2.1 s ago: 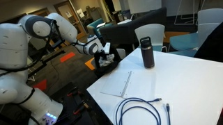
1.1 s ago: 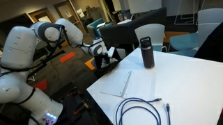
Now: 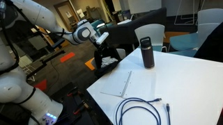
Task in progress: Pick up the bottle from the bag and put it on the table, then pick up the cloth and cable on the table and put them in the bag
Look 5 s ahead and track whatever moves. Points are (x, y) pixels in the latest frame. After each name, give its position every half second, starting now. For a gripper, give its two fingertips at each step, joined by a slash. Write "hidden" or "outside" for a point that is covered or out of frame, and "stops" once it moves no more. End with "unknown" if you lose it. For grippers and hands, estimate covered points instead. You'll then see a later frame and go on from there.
gripper: (108, 51)/(104, 57) (112, 55)/(104, 62) (117, 70)/(107, 75) (119, 79)/(107, 82) (117, 87)/(106, 88) (112, 101)/(102, 98) (115, 107)/(105, 101) (124, 108)/(114, 102) (126, 111)/(117, 104) (128, 115)/(119, 107) (128, 115)/(124, 111)

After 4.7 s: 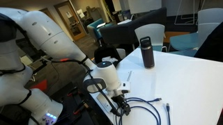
coiled blue cable: (141, 116) (145, 118) (146, 118) (136, 105) (116, 92) (100, 77) (98, 73) (95, 64) (89, 52) (88, 44) (92, 45)
gripper: (128, 114)/(121, 108) (128, 115)/(126, 113) (127, 112)/(126, 111) (119, 95)/(117, 95) (101, 81)/(100, 80) (88, 66)/(87, 65) (86, 61)/(84, 61) (83, 52)/(82, 52) (80, 39)/(79, 38) (79, 30)/(77, 29) (83, 33)/(82, 32)

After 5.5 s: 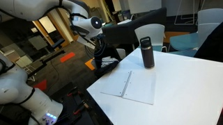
coiled blue cable: (97, 50) (100, 58) (104, 62) (104, 62) (104, 60) stops
gripper: (87, 39)/(86, 39) (90, 47)/(89, 46) (95, 52)/(94, 51) (98, 52)/(97, 51) (97, 52)/(93, 48) (95, 54)/(92, 48) (89, 48)/(87, 43) (91, 46)/(87, 42) (102, 52)/(96, 47) (106, 55)/(100, 51) (101, 51)/(99, 50)

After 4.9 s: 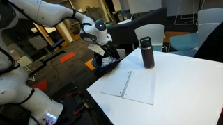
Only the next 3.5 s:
gripper: (102, 52)/(99, 50) (96, 48)/(96, 48) (96, 50)/(95, 50) (96, 55)/(94, 54) (97, 52)/(91, 50) (94, 45)/(86, 44) (98, 41)/(89, 39) (98, 43)/(88, 39)

